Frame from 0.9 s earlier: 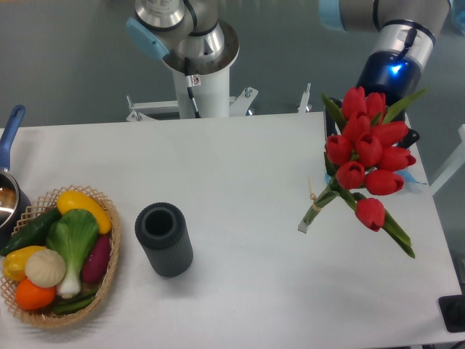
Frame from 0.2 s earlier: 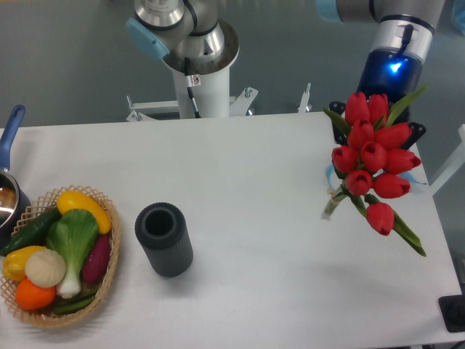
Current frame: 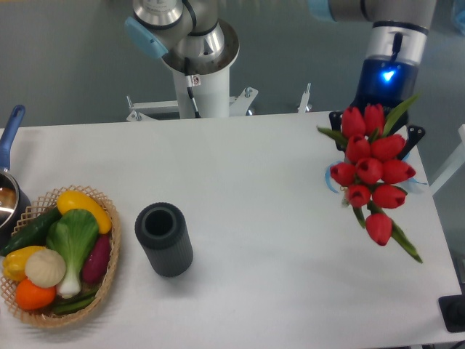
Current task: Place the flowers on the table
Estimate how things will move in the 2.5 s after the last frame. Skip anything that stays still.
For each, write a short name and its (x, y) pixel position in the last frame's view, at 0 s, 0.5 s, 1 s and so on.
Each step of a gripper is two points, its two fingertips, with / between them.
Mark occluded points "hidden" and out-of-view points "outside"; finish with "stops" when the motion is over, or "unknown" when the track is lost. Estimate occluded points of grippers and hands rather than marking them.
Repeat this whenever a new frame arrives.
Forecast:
red tulip bouquet: (371, 172) (336, 213) (309, 246) (301, 259) (295, 264) (294, 265)
gripper: (376, 184)/(353, 179) (357, 203)/(338, 198) (327, 236)/(313, 227) (312, 258)/(300, 248) (319, 261)/(289, 236) (372, 202)/(331, 175)

